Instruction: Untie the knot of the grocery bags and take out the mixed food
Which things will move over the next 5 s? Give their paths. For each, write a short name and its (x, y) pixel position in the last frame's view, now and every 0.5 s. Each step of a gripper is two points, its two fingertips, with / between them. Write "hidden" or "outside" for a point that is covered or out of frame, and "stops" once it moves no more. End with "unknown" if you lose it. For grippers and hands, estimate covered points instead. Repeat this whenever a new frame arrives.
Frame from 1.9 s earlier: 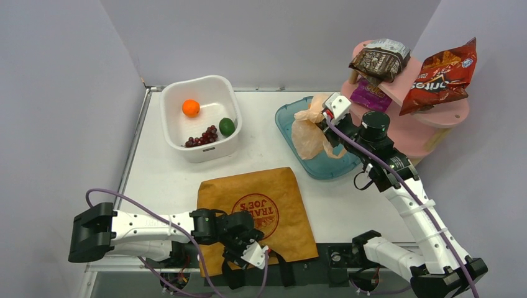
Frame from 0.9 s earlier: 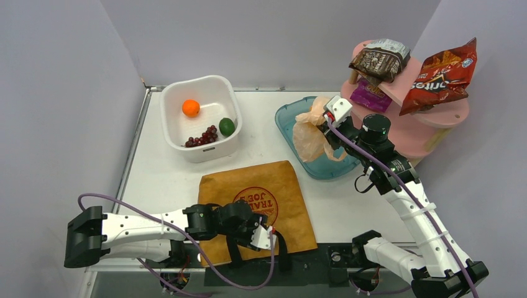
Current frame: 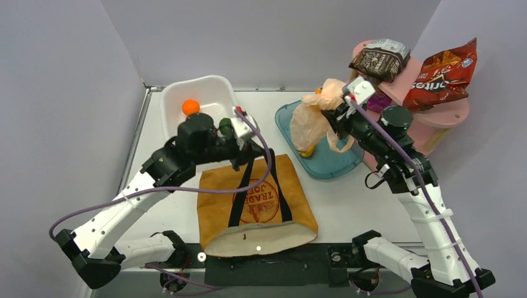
mustard canvas tote bag: (256, 207) (253, 173) (248, 152) (247, 145) (248, 143) (245, 144) (245, 144) (244, 144) (226, 146) (238, 146) (253, 145)
peach plastic grocery bag: (317, 117) (327, 97) (299, 121) (279, 140) (270, 158) (265, 163) (262, 160) (259, 158) (232, 151) (243, 152) (259, 155)
robot's left gripper: (265, 151)/(265, 153) (248, 86)/(249, 87) (240, 46)/(241, 47) (232, 39)/(234, 39) (212, 25)/(214, 25) (207, 27)/(208, 27) (202, 28)/(203, 29) (197, 29)/(198, 29) (183, 56)/(189, 56) (183, 67)/(193, 74) (264, 148)/(265, 151)
robot's right gripper: (323, 109)/(325, 108) (331, 87)/(333, 84) (295, 123)/(296, 120) (260, 136)/(261, 134) (255, 158)/(254, 156) (259, 168)/(252, 146) (256, 134)/(261, 102) (271, 141)/(280, 132) (258, 121)/(259, 121) (268, 109)/(269, 110) (271, 109)/(272, 110)

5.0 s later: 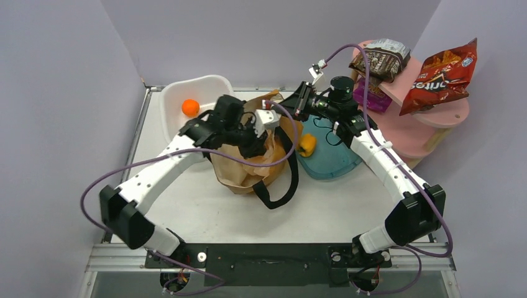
mustard canvas tote bag: (254, 145) (251, 137) (248, 135) (250, 134) (261, 133) (253, 132) (249, 129) (248, 128) (250, 134) (271, 157) (263, 153)
peach plastic grocery bag: (260, 155) (256, 148) (251, 144) (253, 141) (261, 139) (255, 140) (254, 142) (252, 140) (254, 147) (274, 171) (264, 161)
robot's left gripper: (265, 150)/(266, 153) (251, 152)/(257, 159) (233, 103)/(242, 114) (247, 144)/(247, 146) (269, 137)/(270, 139) (202, 109)/(213, 116) (231, 149)/(234, 150) (211, 122)/(223, 129) (230, 143)/(231, 144) (261, 150)/(261, 151) (254, 136)/(255, 137)
robot's right gripper: (271, 109)/(272, 110) (283, 108)/(283, 108) (279, 109)/(280, 110) (277, 100)/(278, 101) (260, 90)/(261, 90) (249, 88)/(249, 88) (241, 87)/(242, 87) (243, 87)/(243, 87) (245, 88)/(245, 88) (260, 99)/(260, 99) (256, 100)/(257, 100)

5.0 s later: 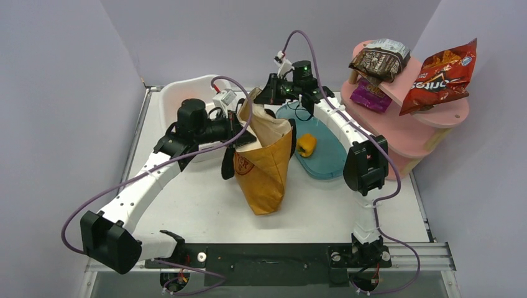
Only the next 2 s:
mustard canvas tote bag: (263, 154) (260, 137) (258, 131) (263, 131) (263, 131)
peach plastic grocery bag: (263, 162) (262, 144) (261, 138) (266, 138) (266, 138)
robot's left gripper: (255, 137)/(256, 137) (246, 130)/(247, 131) (205, 119)/(214, 122) (170, 122)/(180, 124) (169, 148)/(181, 150)
robot's right gripper: (255, 101)/(256, 101) (266, 84)/(266, 84) (262, 84)/(277, 83) (291, 88)/(312, 79) (317, 158)/(338, 146)

